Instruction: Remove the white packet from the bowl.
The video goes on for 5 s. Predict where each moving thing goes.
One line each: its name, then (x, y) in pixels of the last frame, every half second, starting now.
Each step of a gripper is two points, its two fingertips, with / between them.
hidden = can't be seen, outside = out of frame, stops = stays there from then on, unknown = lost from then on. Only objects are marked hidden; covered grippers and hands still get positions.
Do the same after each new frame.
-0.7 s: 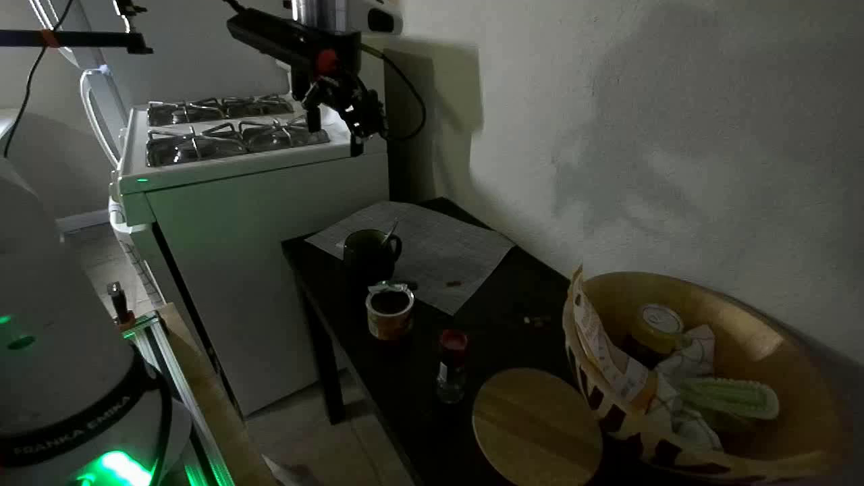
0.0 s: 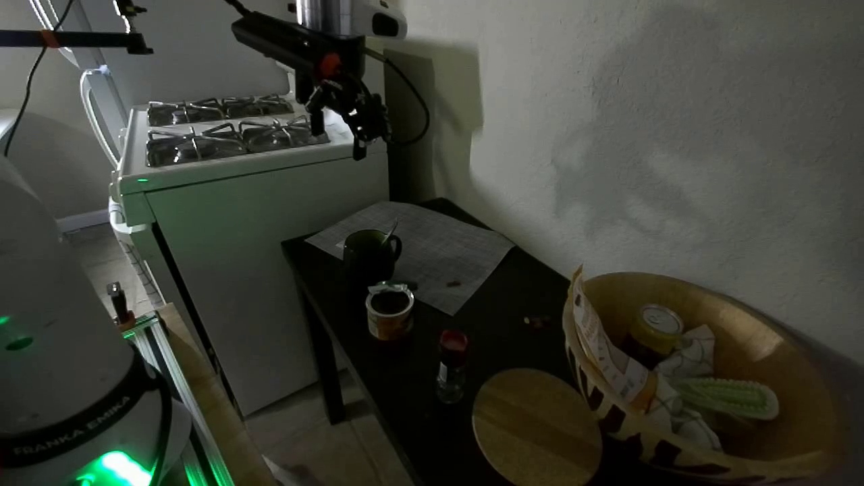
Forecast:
white and orange snack packet: (606, 348) (606, 348) (606, 348) (604, 347) (601, 345) (602, 346) (601, 336) (594, 291) (519, 143) (488, 107) (461, 131)
gripper: (360, 158)/(321, 137) (448, 178)/(405, 162) (587, 212)/(524, 214) (655, 276)/(579, 291) (609, 276)/(546, 287) (591, 282)/(541, 290) (577, 310)/(563, 311) (572, 265)/(571, 265) (510, 111)/(509, 112) (462, 91)/(461, 91) (434, 119)/(433, 119)

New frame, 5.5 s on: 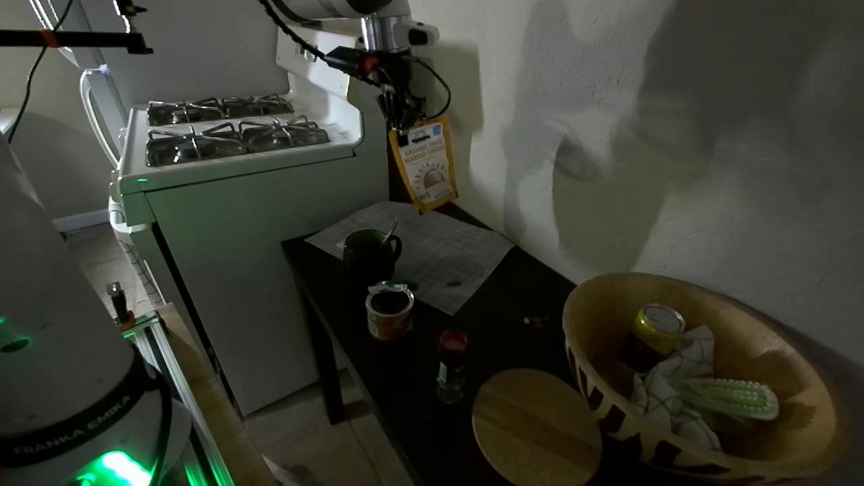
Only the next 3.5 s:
white and orange snack packet: (425, 165) (409, 176) (409, 187) (411, 199) stops
gripper: (405, 145)/(404, 145) (393, 155)/(392, 155) (393, 163)/(393, 163) (406, 174)/(403, 169) (438, 154)/(420, 145) (495, 82)/(462, 94) (502, 78)/(469, 93) (502, 78)/(469, 93)

